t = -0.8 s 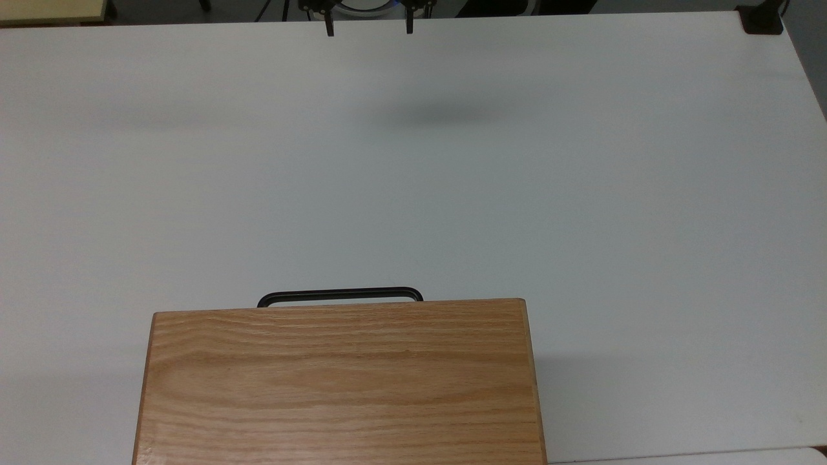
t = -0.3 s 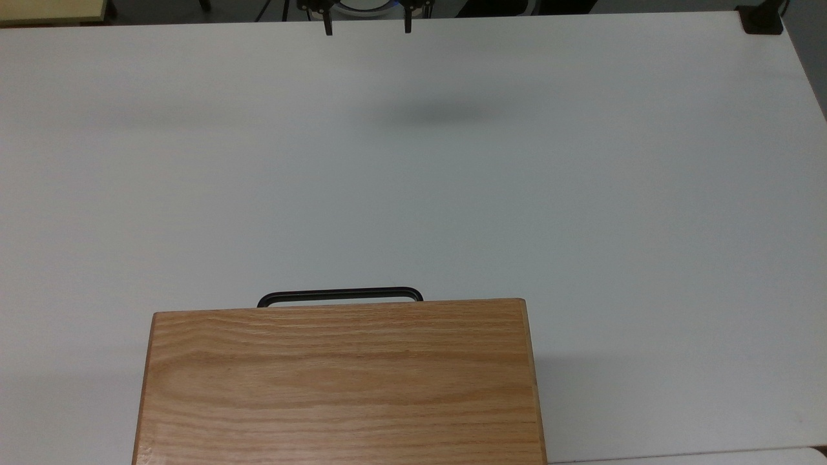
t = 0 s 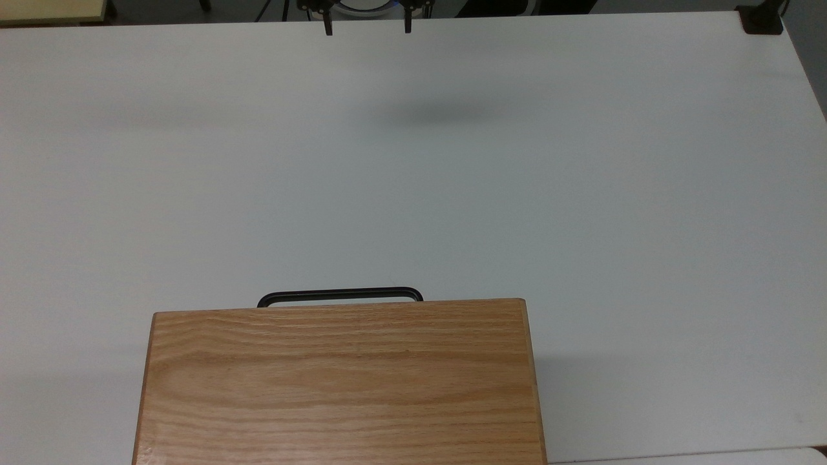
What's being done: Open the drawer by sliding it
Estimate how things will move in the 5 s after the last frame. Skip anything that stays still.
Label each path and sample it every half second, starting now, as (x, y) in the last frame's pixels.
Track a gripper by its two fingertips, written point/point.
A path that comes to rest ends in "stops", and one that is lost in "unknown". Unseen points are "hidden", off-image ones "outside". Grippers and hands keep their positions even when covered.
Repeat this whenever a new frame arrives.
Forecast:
gripper: (333, 30)/(404, 28) (333, 38)/(403, 36) (336, 72)/(403, 81) (312, 69)/(378, 84) (325, 108)/(381, 136) (334, 156)/(364, 197) (332, 213)/(340, 252) (330, 250)/(322, 280) (343, 273)/(337, 297) (353, 288)/(353, 294) (345, 291)/(345, 302)

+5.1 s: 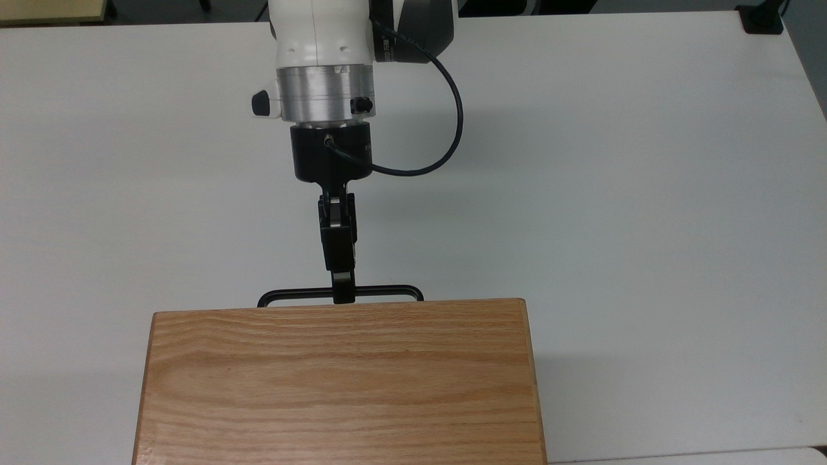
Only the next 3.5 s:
wooden drawer with black handle: (342, 399) (342, 398) (342, 344) (344, 281) (344, 257) stops
gripper: (345, 293)/(344, 301) (344, 294)/(343, 300) (345, 243)/(345, 247) (347, 184)/(346, 188) (347, 163)/(346, 167) (343, 137)/(340, 151) (331, 80)/(333, 108) (323, 27)/(372, 58)

